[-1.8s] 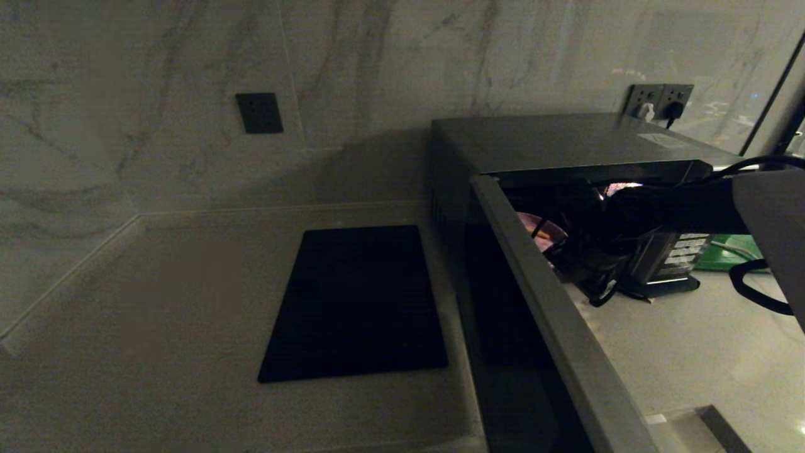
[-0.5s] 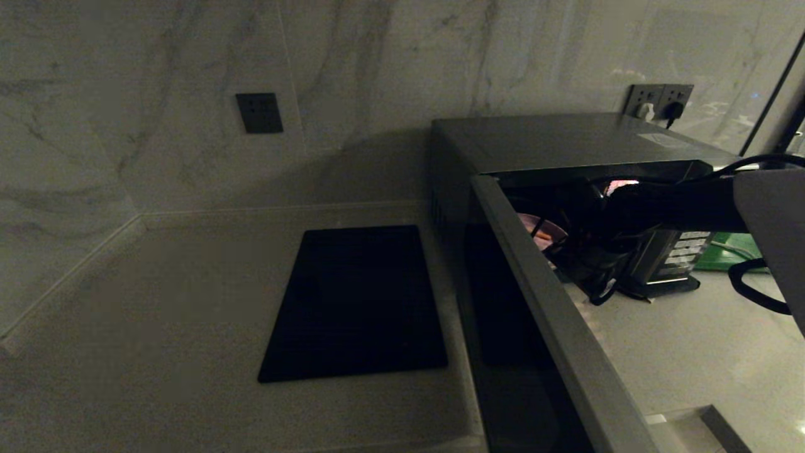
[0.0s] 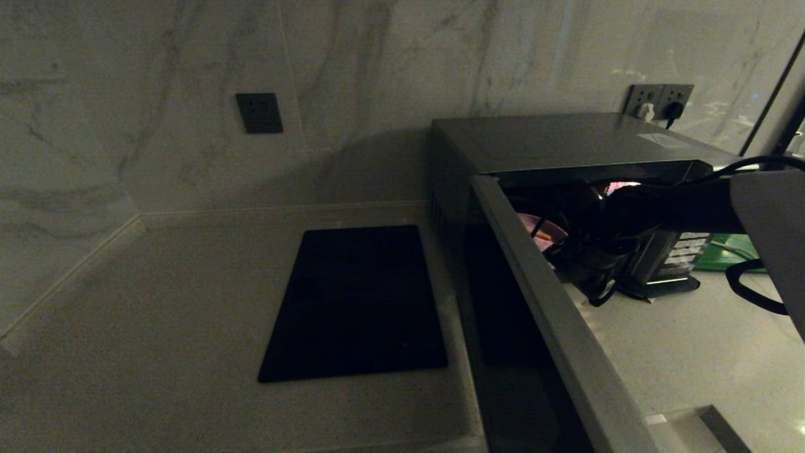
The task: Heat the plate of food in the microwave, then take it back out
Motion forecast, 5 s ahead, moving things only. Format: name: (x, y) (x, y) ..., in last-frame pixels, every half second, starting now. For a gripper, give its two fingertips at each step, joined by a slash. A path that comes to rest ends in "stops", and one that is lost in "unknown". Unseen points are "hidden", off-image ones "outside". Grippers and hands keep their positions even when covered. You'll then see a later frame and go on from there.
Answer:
purple plate with fries: (540, 240) (540, 240) (540, 240) (540, 240) (540, 240) (542, 241) (545, 241) (549, 241) (552, 241) (563, 252) (599, 286)
robot's right gripper: (550, 269)/(588, 305) (550, 267)/(588, 302) (550, 266)/(588, 302) (548, 267)/(586, 303) (548, 270)/(586, 305) (557, 276)/(576, 294) (569, 278)/(570, 279) (573, 271)/(574, 272) (582, 268)/(583, 269) (602, 268)/(603, 269) (660, 317)/(662, 318)

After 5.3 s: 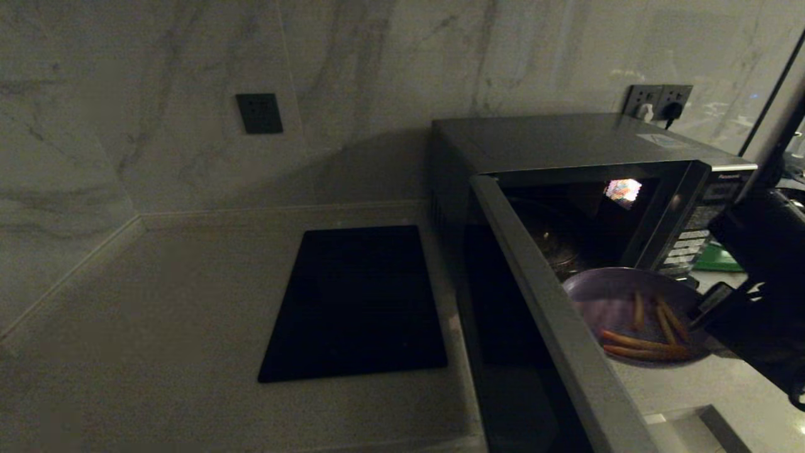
purple plate with fries: (635, 316) (741, 326) (764, 331) (781, 334) (795, 338) stops
robot's right gripper: (719, 348)/(721, 350) outside outside outside outside outside outside outside outside (780, 113)/outside (724, 125)/(726, 125)

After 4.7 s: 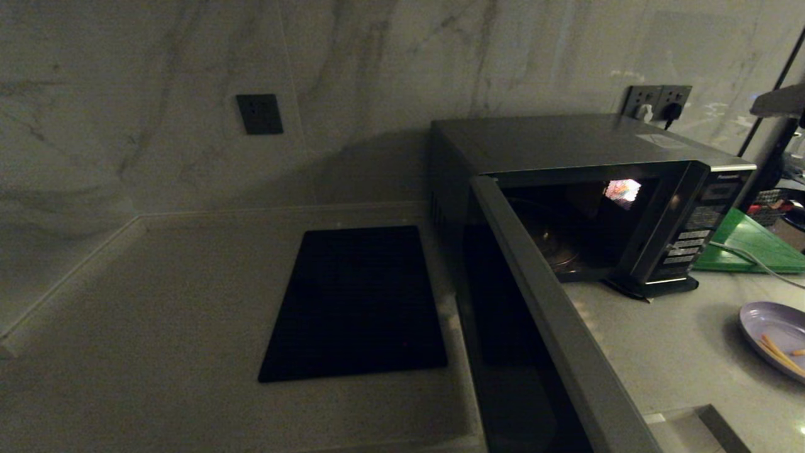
black microwave door with silver trim: (543, 352) (543, 352) (543, 352) (543, 352) (543, 352) (543, 352) (543, 352) (543, 352) (543, 352) (548, 352) (572, 338)
robot's right gripper: (758, 112)/(803, 122) (689, 119)/(691, 119) (640, 180)/(643, 180) (575, 248)/(578, 248) (575, 325)/(579, 324) (596, 328)/(599, 328) (603, 219)/(605, 220) (573, 178)/(575, 180) (523, 220)/(525, 221) (517, 275)/(519, 275) (542, 286)/(544, 287)

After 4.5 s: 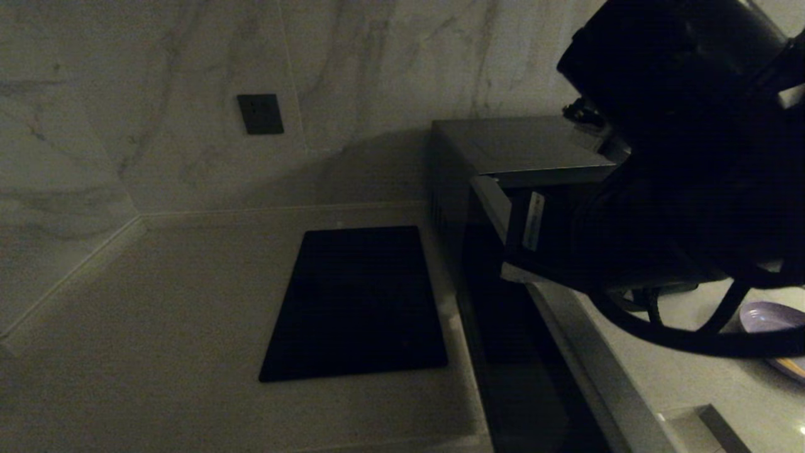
black microwave door with silver trim: (548, 352) (573, 337) (598, 321) (621, 306) (621, 285) (617, 268) (606, 254) (596, 243) (589, 238) stops
robot's right gripper: (518, 278)/(521, 279) (544, 284)/(547, 285) (585, 268)/(587, 268) (612, 264)/(615, 265) (674, 250)/(676, 251) (704, 235)/(706, 237) (696, 212)/(697, 213) (679, 199)/(680, 200) (660, 187)/(661, 188) (644, 185)/(645, 186) (641, 182)/(642, 183)

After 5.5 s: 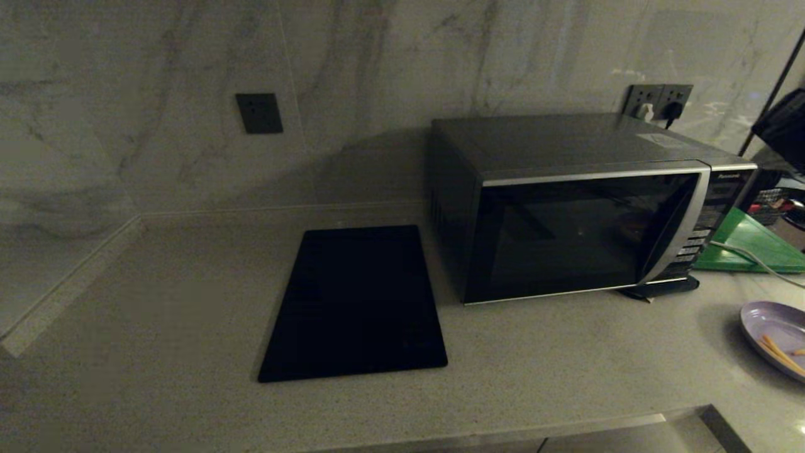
robot's right gripper: (758, 165)/(760, 166) outside outside outside outside outside outside outside outside outside outside

